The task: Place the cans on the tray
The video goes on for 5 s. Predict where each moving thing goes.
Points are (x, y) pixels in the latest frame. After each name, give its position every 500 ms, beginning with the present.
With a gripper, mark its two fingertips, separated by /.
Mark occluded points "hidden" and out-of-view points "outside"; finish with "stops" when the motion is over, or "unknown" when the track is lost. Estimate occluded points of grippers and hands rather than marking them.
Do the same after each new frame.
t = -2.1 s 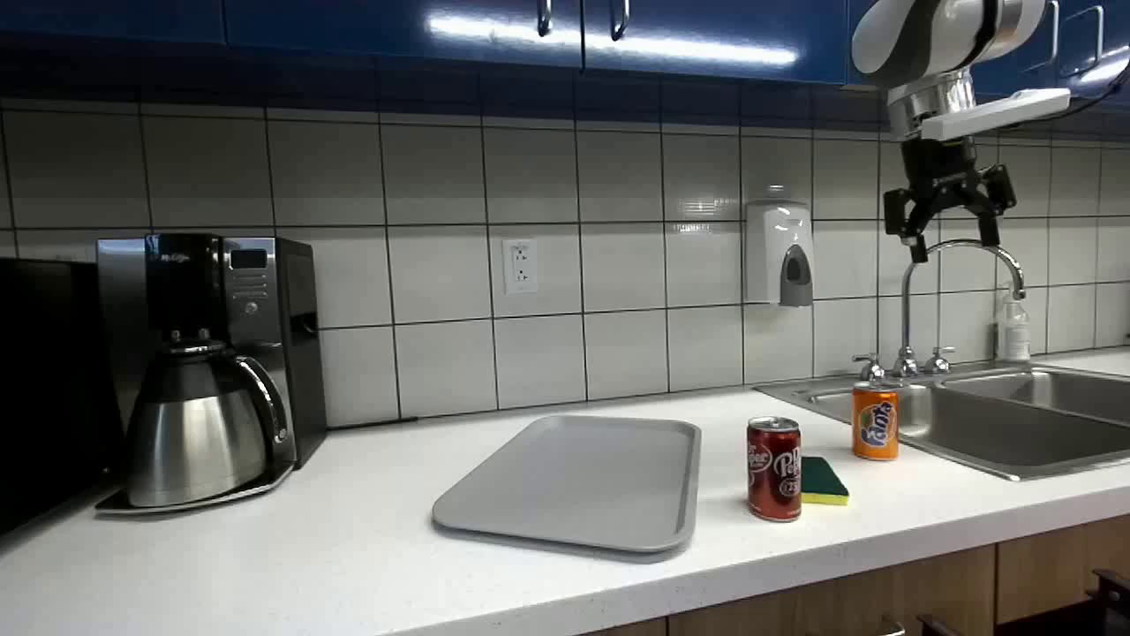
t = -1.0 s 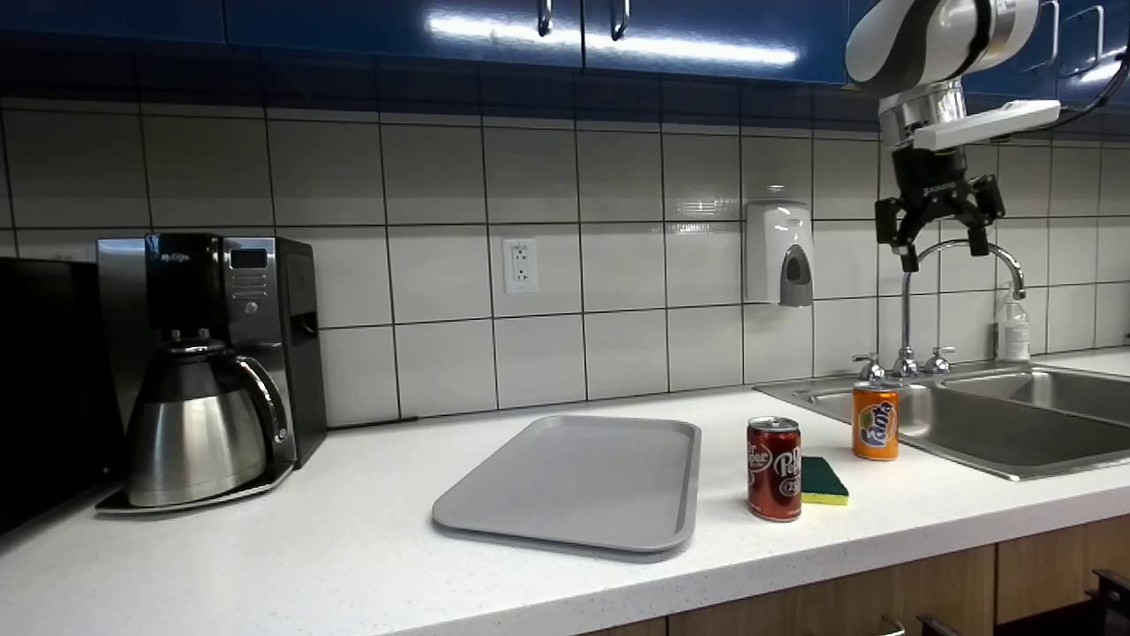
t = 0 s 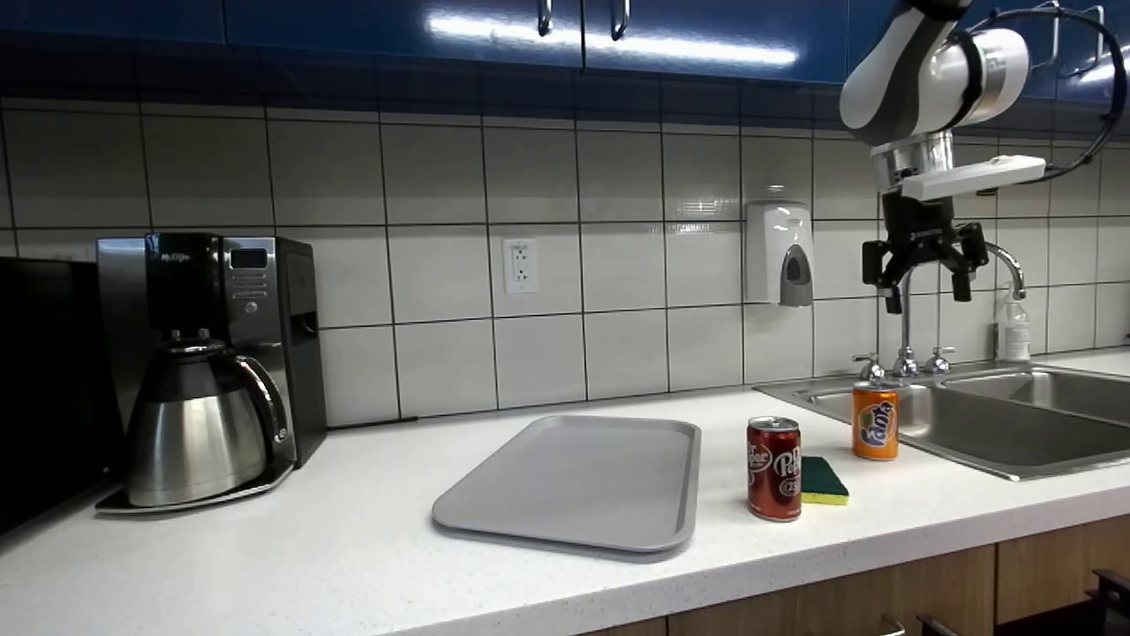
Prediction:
gripper: (960, 300)/(900, 313) (941, 329)/(883, 339) (923, 346)/(869, 354) (903, 355)/(855, 364) (893, 363)/(848, 374) (893, 380)/(850, 391) (896, 397)/(855, 409) (899, 407)/(858, 419) (899, 410)/(858, 422) (894, 417)/(866, 426) (893, 417)/(865, 426)

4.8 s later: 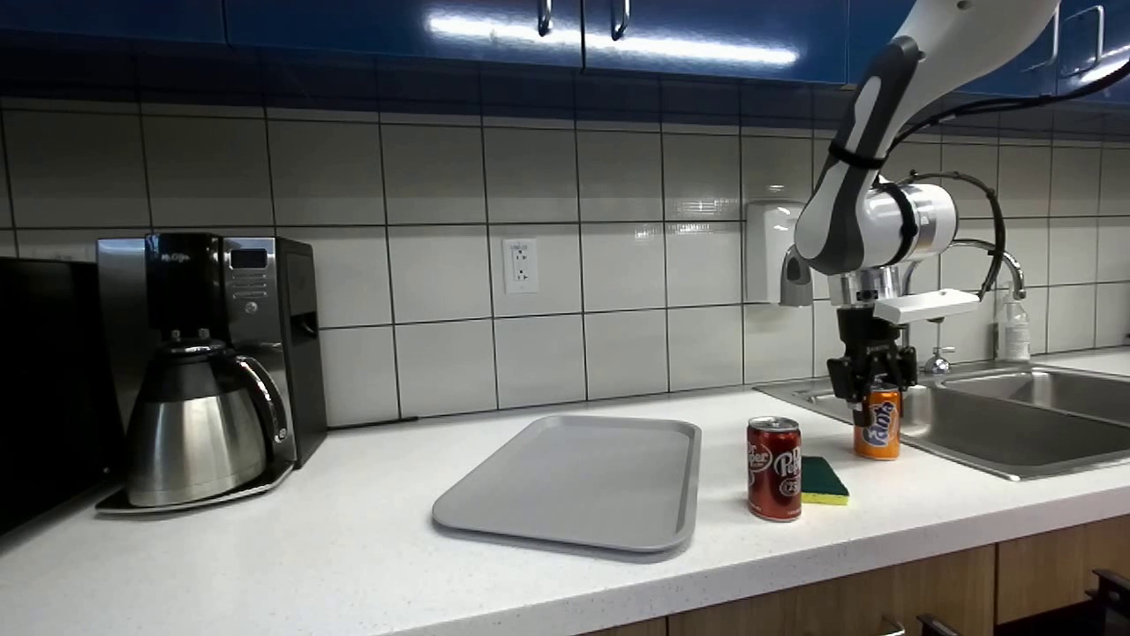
orange Fanta can: (878, 420) (868, 414) (840, 390) (808, 375) (779, 367) (757, 364) (735, 367) (713, 374) (703, 387) (691, 392) (673, 392)
gripper: (894, 417)/(866, 426) (885, 411)/(858, 419) (859, 386)/(832, 394) (819, 372)/(794, 378) (792, 367)/(769, 372) (769, 364)/(749, 369) (746, 364)/(727, 370) (726, 370)/(708, 377) (713, 382)/(698, 391) (701, 386)/(688, 397) (683, 386)/(670, 398)

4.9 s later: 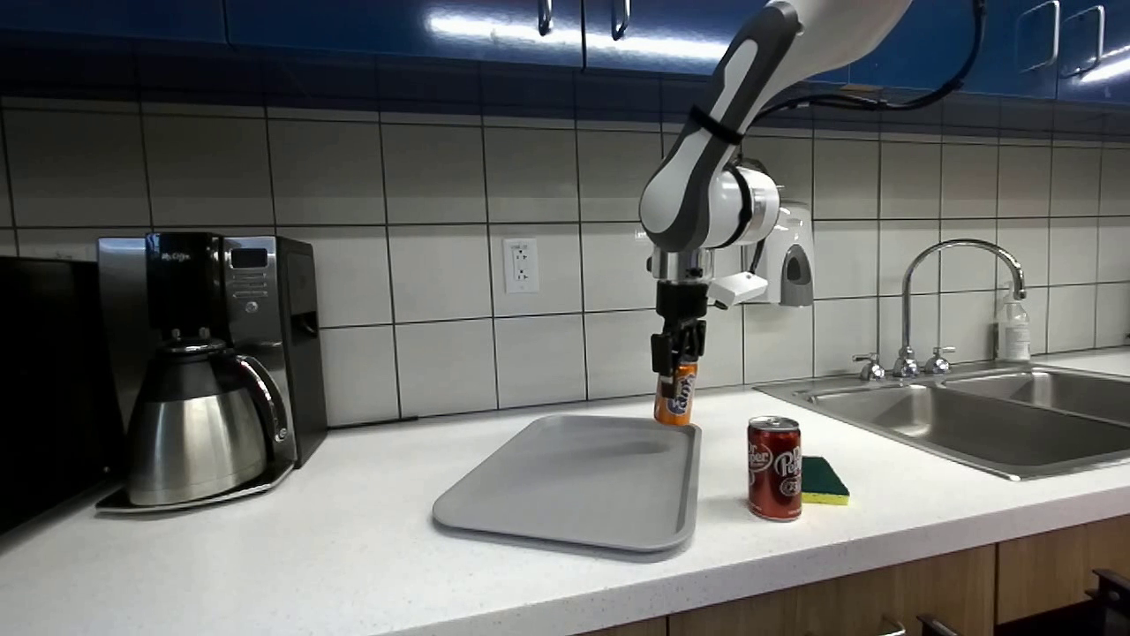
orange Fanta can: (674, 390) (663, 400) (659, 408) (655, 416) stops
gripper: (685, 385)/(672, 397) (672, 395)/(659, 407) (667, 399)/(653, 412) (666, 396)/(649, 413) (665, 386)/(643, 404) (666, 367)/(644, 385) (673, 353)/(650, 369) (676, 352)/(652, 368) (676, 353)/(652, 369) (670, 345)/(647, 361) (669, 343)/(644, 360)

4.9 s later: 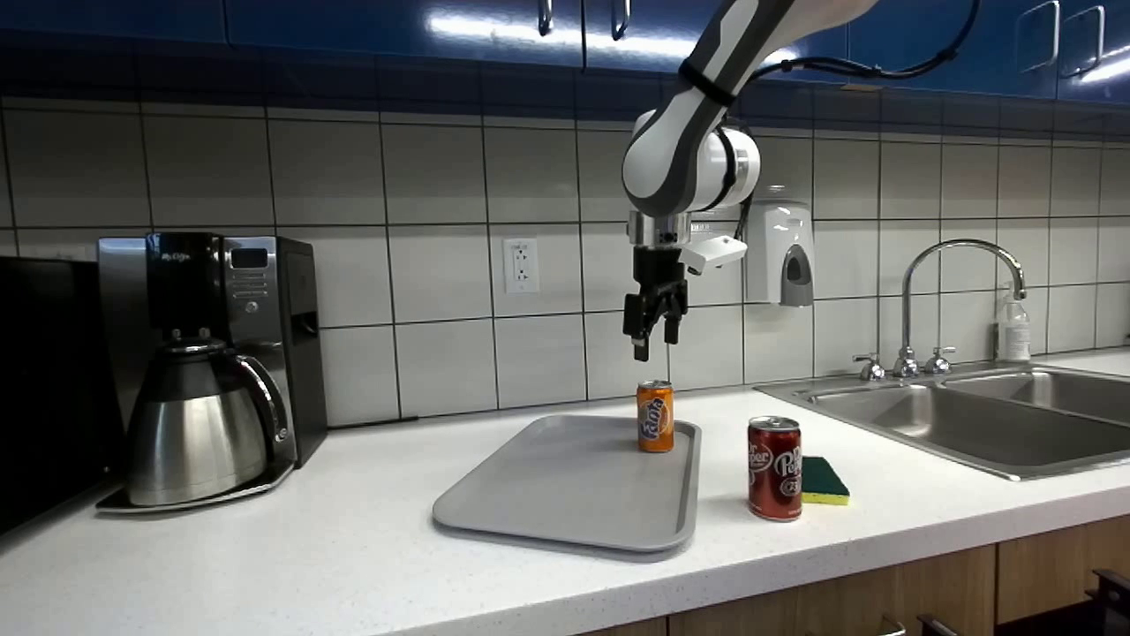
gripper: (668, 343)/(644, 359) (672, 338)/(646, 357) (686, 336)/(657, 356) (702, 347)/(671, 368) (709, 356)/(676, 376) (708, 363)/(673, 382) (708, 367)/(674, 385) (708, 375)/(673, 394) (715, 387)/(681, 407) (721, 400)/(684, 421) (726, 410)/(688, 433)

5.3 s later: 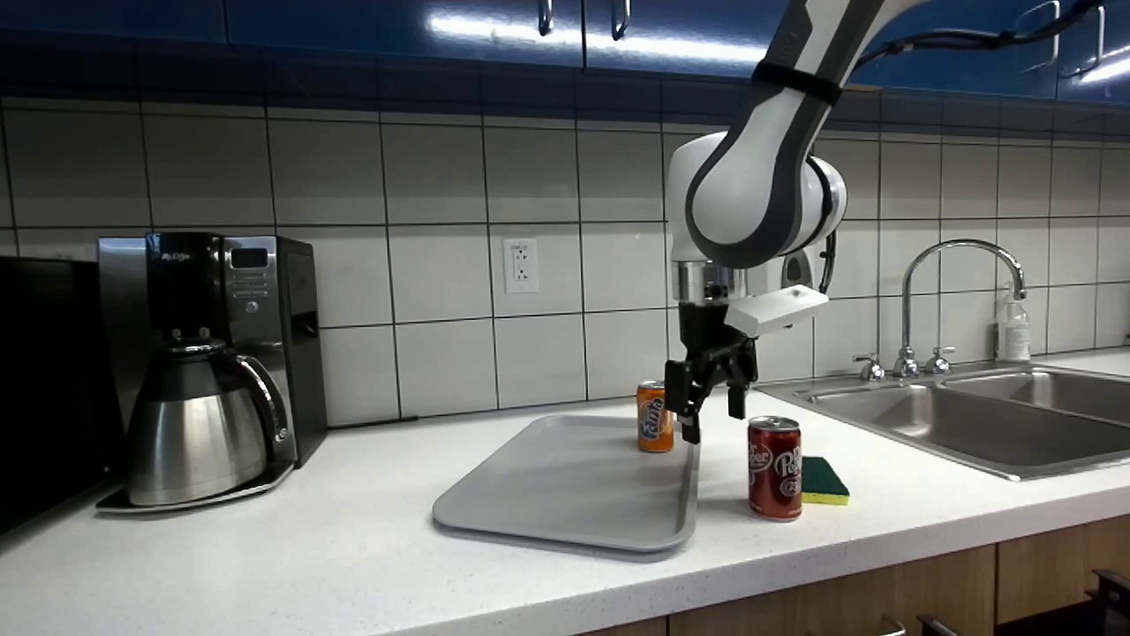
dark red Dr Pepper can: (773, 468) (773, 468) (773, 468) (773, 468) (773, 468) (770, 463) (766, 456) (762, 449) (743, 427) (712, 409) (675, 403)
gripper: (733, 416)/(694, 439) (748, 427)/(709, 451) (762, 435)/(723, 460) (776, 440)/(737, 466) (788, 440)/(749, 467) (790, 447)/(757, 469) (787, 451)/(760, 469) (773, 435)/(746, 452) (756, 414)/(728, 429) (724, 396)/(697, 410) (687, 388)/(661, 402)

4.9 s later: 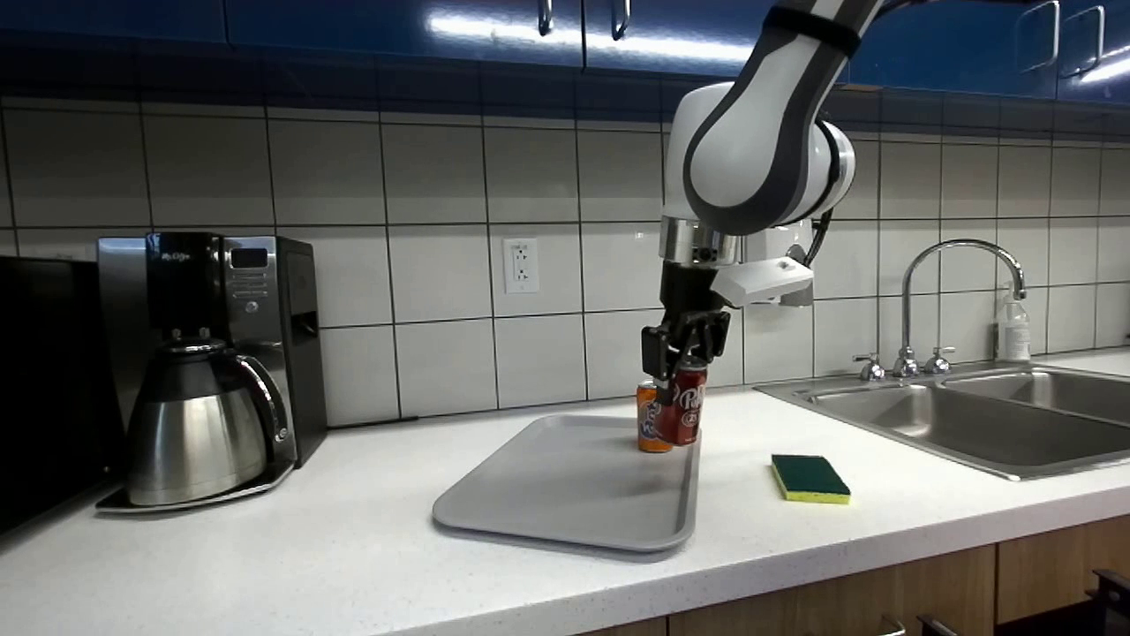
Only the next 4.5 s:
dark red Dr Pepper can: (680, 401) (642, 413) (616, 430) (604, 443) (598, 449) (593, 454) stops
gripper: (692, 388)/(666, 402) (652, 397)/(628, 412) (626, 416)/(602, 432) (614, 429)/(591, 447) (607, 437)/(585, 455) (606, 430)/(577, 455) (601, 412)/(569, 438) (601, 383)/(568, 407) (615, 373)/(582, 398) (636, 372)/(597, 400)

